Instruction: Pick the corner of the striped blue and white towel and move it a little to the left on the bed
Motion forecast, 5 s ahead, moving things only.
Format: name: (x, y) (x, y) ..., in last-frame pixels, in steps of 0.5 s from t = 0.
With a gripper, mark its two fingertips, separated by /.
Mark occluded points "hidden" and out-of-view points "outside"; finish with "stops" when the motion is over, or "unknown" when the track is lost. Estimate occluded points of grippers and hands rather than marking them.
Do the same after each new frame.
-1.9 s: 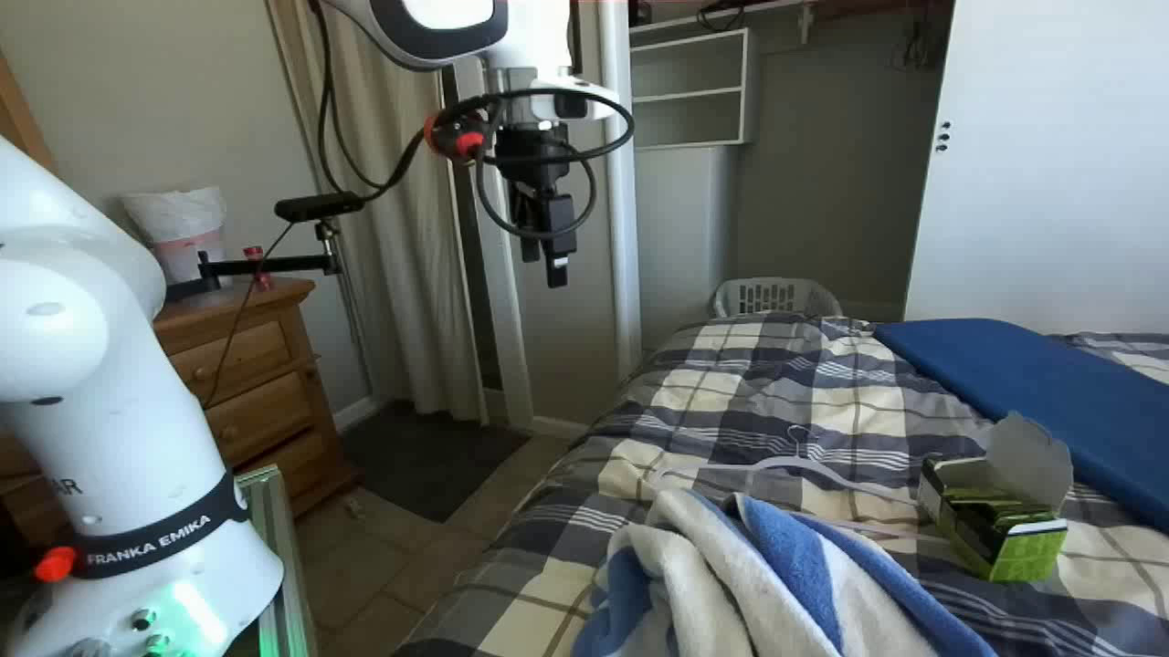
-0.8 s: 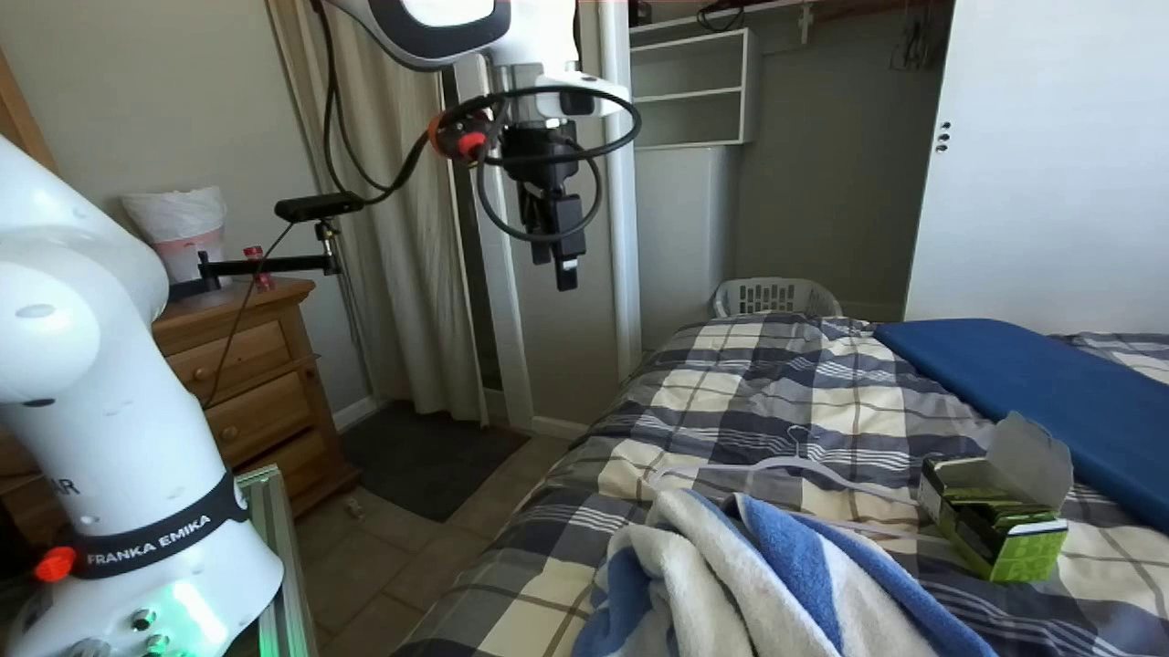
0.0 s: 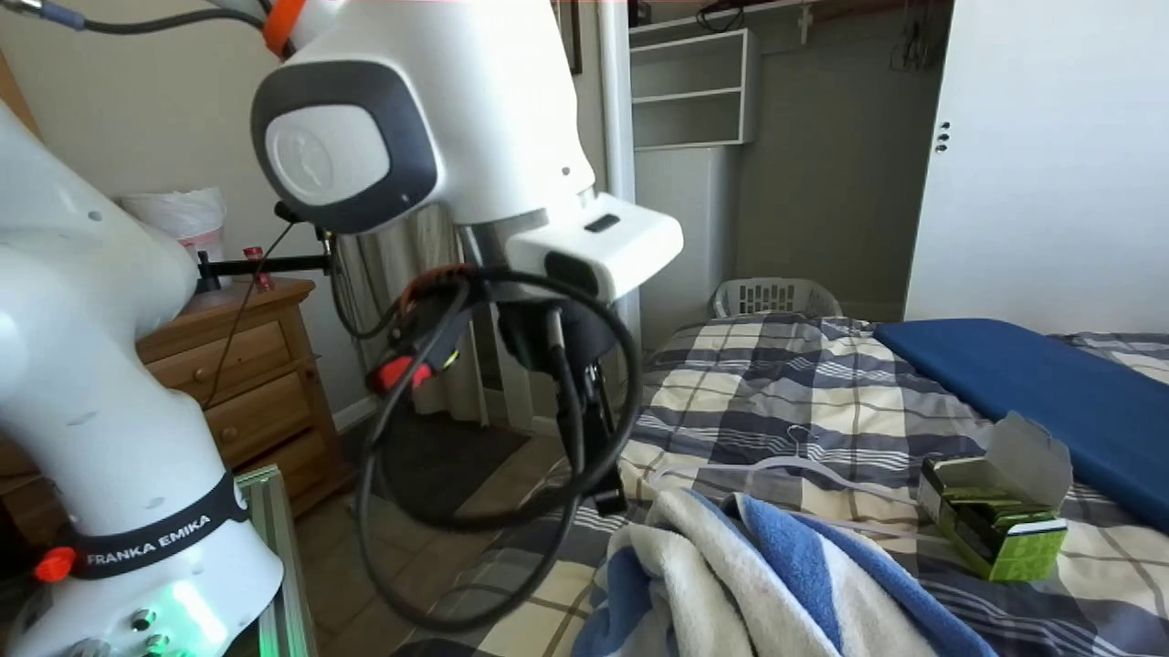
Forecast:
gripper: (614, 505)/(603, 432) outside/(619, 575) outside/(620, 592) outside outside outside outside outside outside outside outside

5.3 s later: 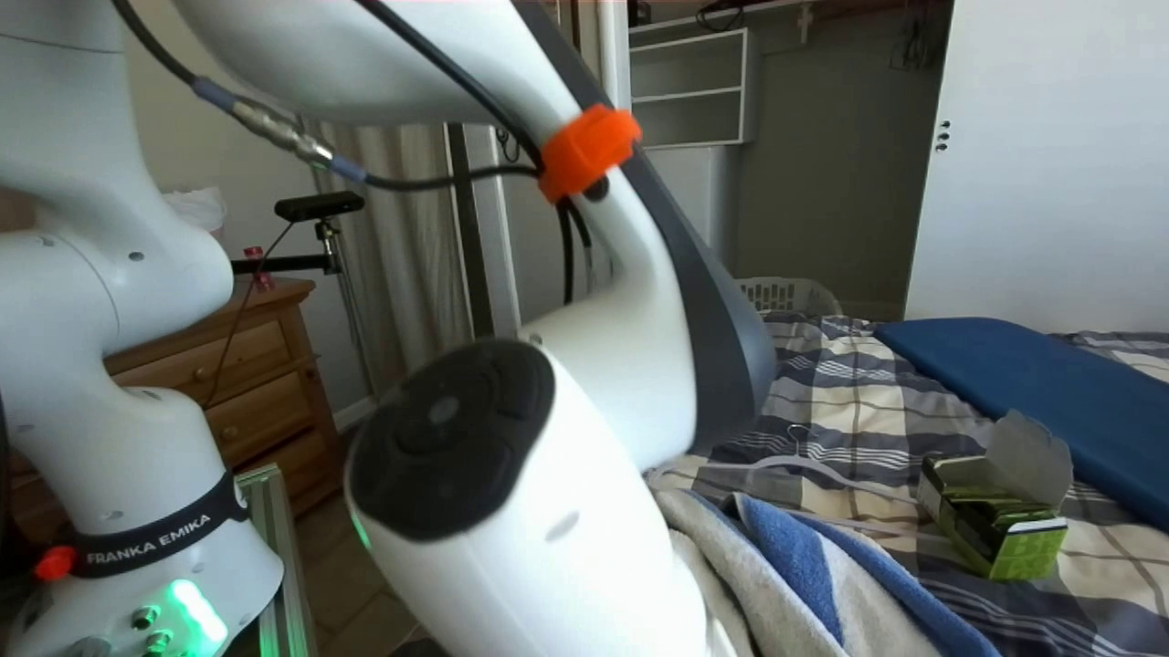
blue and white striped towel: (771, 593) (807, 569) (812, 558) (808, 552) (802, 485) (872, 401) (883, 411) (879, 443) (876, 476) (874, 508) (872, 536)
gripper: outside (745, 526)/(741, 517) (734, 427)/(730, 420) (734, 431)/(729, 424) (786, 288)/(781, 282) outside outside (820, 219)/(815, 216) (810, 253)/(805, 249) (857, 273)/(852, 269) (888, 347)/(884, 344)

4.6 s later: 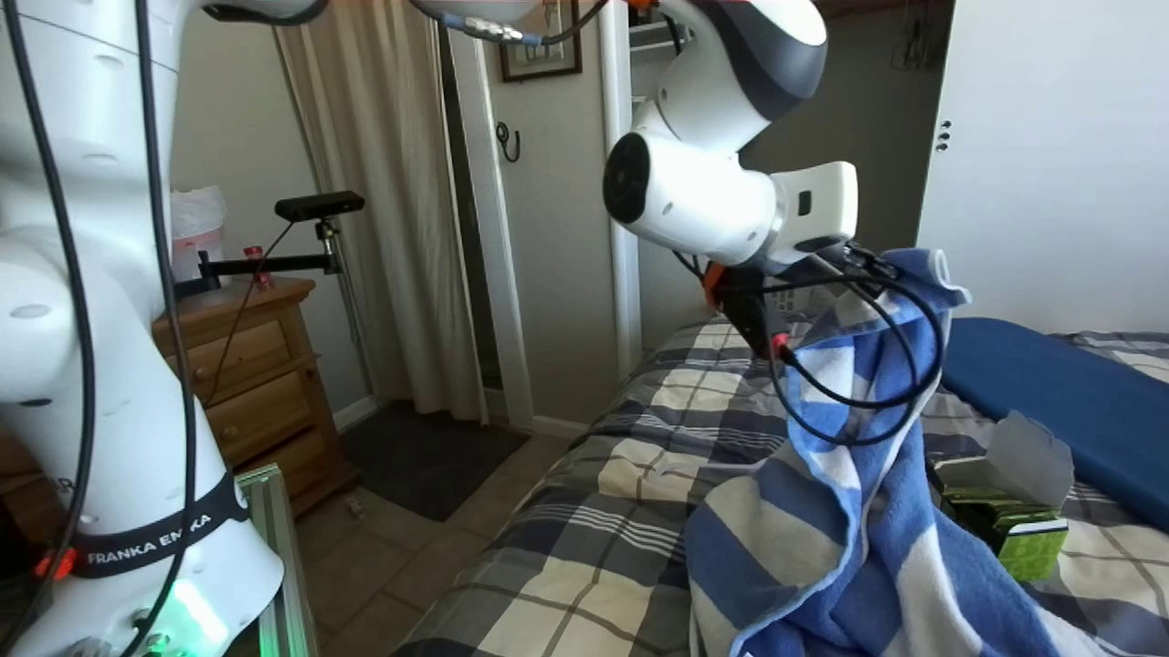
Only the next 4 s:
blue and white striped towel: (873, 515) (871, 541) (870, 568) stops
gripper: (891, 279)/(886, 276) (858, 370)/(855, 367) (791, 441)/(789, 438) (809, 480)/(808, 478) (808, 499)/(804, 493) (810, 460)/(800, 437) (798, 442)/(790, 411) (769, 383)/(768, 346) (764, 384)/(764, 347)

